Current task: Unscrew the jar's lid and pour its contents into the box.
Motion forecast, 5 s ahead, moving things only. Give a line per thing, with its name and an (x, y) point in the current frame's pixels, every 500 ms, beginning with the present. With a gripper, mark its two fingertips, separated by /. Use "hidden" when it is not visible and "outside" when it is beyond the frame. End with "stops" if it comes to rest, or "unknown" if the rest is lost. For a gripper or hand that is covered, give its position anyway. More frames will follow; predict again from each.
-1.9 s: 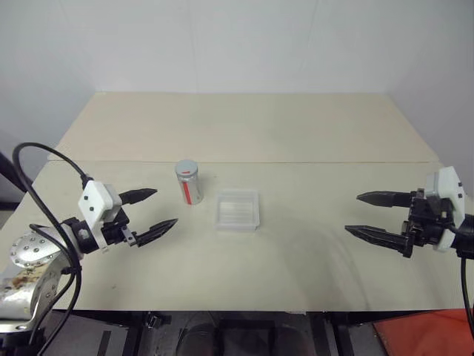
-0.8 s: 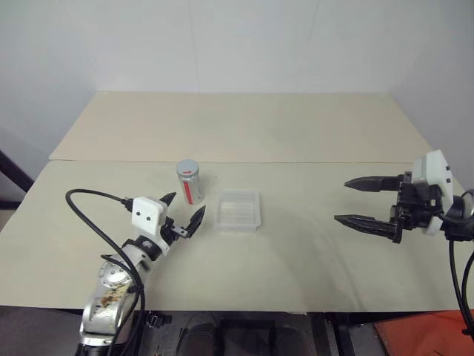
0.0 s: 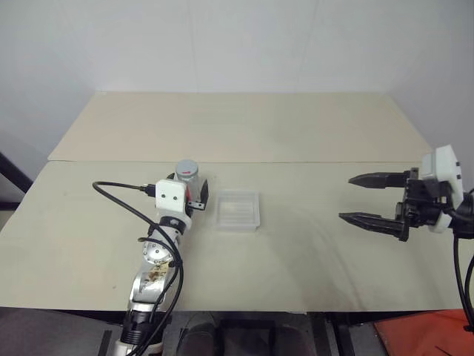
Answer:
silver jar with red stripe: (190, 184) (190, 184) (192, 183) (202, 176) (211, 171) (235, 181) (241, 182) (239, 182) (233, 190) (225, 187) (221, 174)
gray lid with red arrow: (187, 168) (187, 168) (190, 168) (200, 160) (210, 156) (235, 165) (241, 166) (238, 167) (232, 175) (223, 171) (219, 156)
left gripper: (175, 173)/(207, 179) (177, 170)/(210, 175) (184, 166)/(212, 168) (197, 160)/(219, 164) (214, 158)/(229, 169) (245, 169)/(253, 187) (252, 171)/(258, 191) (250, 171)/(257, 191) (244, 179)/(250, 200) (239, 174)/(243, 194) (235, 160)/(239, 178)
right gripper: (348, 181)/(338, 215) (349, 180)/(340, 214) (349, 182)/(339, 217) (333, 176)/(323, 211) (298, 170)/(288, 203) (261, 153)/(245, 182) (244, 150)/(227, 177) (235, 155)/(224, 178) (222, 165)/(224, 190) (232, 162)/(235, 191) (238, 144)/(225, 174)

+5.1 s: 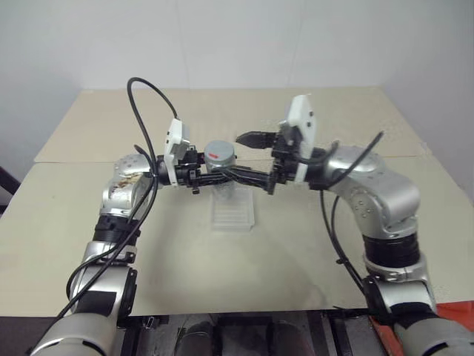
right gripper: (236, 140)/(219, 170) (224, 135)/(204, 161) (233, 139)/(215, 165) (270, 139)/(251, 161) (228, 132)/(210, 162) (225, 129)/(205, 155) (244, 135)/(226, 163) (262, 135)/(244, 163) (225, 128)/(206, 156) (223, 125)/(202, 151) (249, 133)/(230, 160)

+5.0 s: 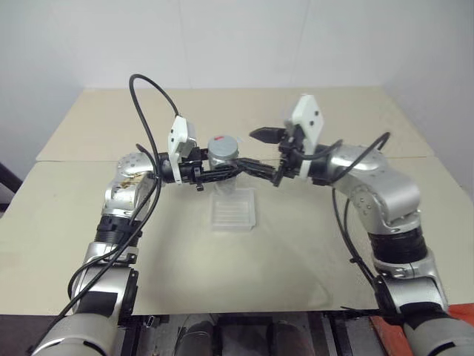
gray lid with red arrow: (223, 147) (225, 145) (228, 145) (228, 144) (227, 146) (221, 145) (222, 147) (225, 148) (227, 148) (226, 148) (233, 138)
right gripper: (249, 133)/(230, 160) (244, 134)/(225, 162) (235, 131)/(216, 158) (227, 125)/(207, 151) (229, 128)/(209, 154) (254, 128)/(234, 152) (255, 136)/(237, 163) (239, 136)/(222, 164) (230, 133)/(213, 159) (226, 133)/(210, 157) (231, 126)/(218, 146)

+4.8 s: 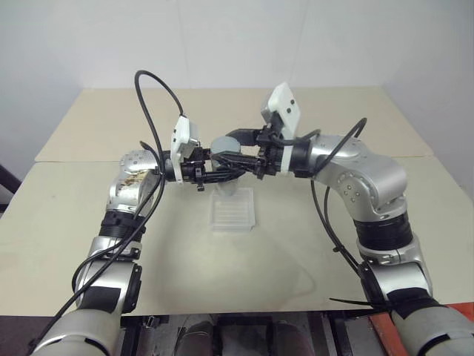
silver jar with red stripe: (226, 168) (223, 183) (214, 172) (216, 152) (221, 135) (234, 162) (234, 171) (212, 157) (200, 171) (196, 181) (195, 182)
gray lid with red arrow: (225, 148) (244, 123) (296, 155) (312, 186) (310, 202) (312, 206) (314, 206) (311, 206) stops
left gripper: (241, 154)/(245, 172) (237, 171)/(240, 189) (227, 159)/(232, 177) (225, 143)/(232, 145) (226, 134)/(234, 116) (248, 172)/(254, 163) (249, 183)/(255, 176) (222, 159)/(222, 142) (200, 162)/(212, 158) (186, 171)/(210, 178) (180, 180)/(206, 194)
right gripper: (224, 136)/(210, 156) (242, 111)/(230, 130) (295, 146)/(282, 158) (312, 177)/(300, 192) (311, 189)/(299, 212) (316, 180)/(302, 203) (318, 174)/(302, 197) (316, 175)/(301, 198) (311, 175)/(296, 197) (308, 175)/(292, 195) (306, 177)/(289, 198)

